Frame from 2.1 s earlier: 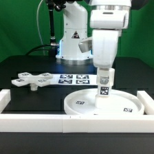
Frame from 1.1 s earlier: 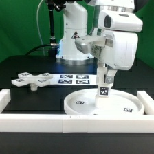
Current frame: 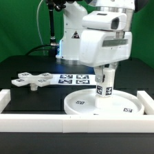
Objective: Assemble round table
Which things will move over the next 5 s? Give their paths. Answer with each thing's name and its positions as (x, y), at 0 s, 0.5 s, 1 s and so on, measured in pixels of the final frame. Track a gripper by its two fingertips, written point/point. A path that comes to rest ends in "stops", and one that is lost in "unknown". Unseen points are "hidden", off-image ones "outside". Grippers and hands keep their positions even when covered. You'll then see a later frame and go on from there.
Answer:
gripper: (101, 81)/(109, 79) (100, 80)/(112, 80) (97, 80)/(113, 80) (97, 80)/(113, 81) (100, 80)/(111, 83) (102, 80)/(110, 83) (98, 80)/(116, 84) (95, 81)/(119, 83) (93, 82)/(120, 82) (96, 83)/(119, 80) (97, 83)/(113, 78)

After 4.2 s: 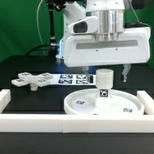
gripper: (93, 83)/(120, 81) (97, 83)/(117, 79) (98, 83)/(112, 78) (108, 84)/(110, 78) (113, 85)/(106, 78) (112, 85)/(100, 78) (108, 84)/(100, 79) (106, 84)/(104, 79) (103, 83)/(106, 79) (99, 81)/(111, 80) (99, 80)/(114, 81)

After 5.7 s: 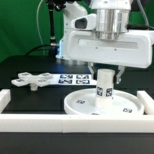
gripper: (98, 80)/(114, 82) (100, 80)/(111, 83) (99, 80)/(112, 84) (94, 80)/(118, 83) (93, 81)/(119, 81) (94, 82)/(118, 80) (96, 84)/(114, 79) (104, 85)/(110, 78) (107, 86)/(105, 78) (105, 85)/(101, 79) (103, 84)/(103, 79)

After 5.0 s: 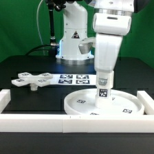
gripper: (103, 84)/(103, 79) (99, 82)/(107, 79) (98, 81)/(109, 79) (72, 68)/(90, 66) (71, 69)/(90, 67) (49, 63)/(69, 62) (38, 64)/(59, 63) (24, 65)/(46, 64) (20, 64)/(43, 64) (21, 66)/(43, 67) (19, 73)/(40, 74)

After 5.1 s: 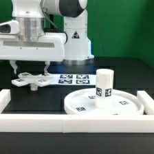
white cross-shaped table base: (33, 80) (33, 80) (33, 80) (33, 80) (33, 80) (37, 78) (52, 69) (72, 58) (82, 57) (99, 57) (106, 58)
gripper: (19, 74)/(40, 74) (20, 75)/(42, 76) (21, 77)/(43, 78) (21, 78)/(42, 79) (23, 79)/(40, 79) (26, 79)/(41, 79) (44, 67)/(60, 67) (72, 52)/(89, 53) (73, 55)/(91, 55) (92, 54)/(110, 55) (98, 56)/(116, 57)

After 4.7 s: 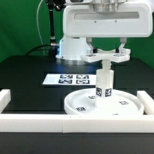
white cross-shaped table base: (106, 57) (106, 58) (105, 64) (105, 67) stops
gripper: (97, 55)/(115, 55) (97, 57)/(116, 57) (95, 61)/(114, 61) (95, 65)/(113, 65) (95, 65)/(113, 65) (95, 65)/(113, 65) (98, 64)/(114, 67) (102, 64)/(110, 67) (106, 64)/(107, 67) (109, 64)/(103, 68) (110, 62)/(102, 67)

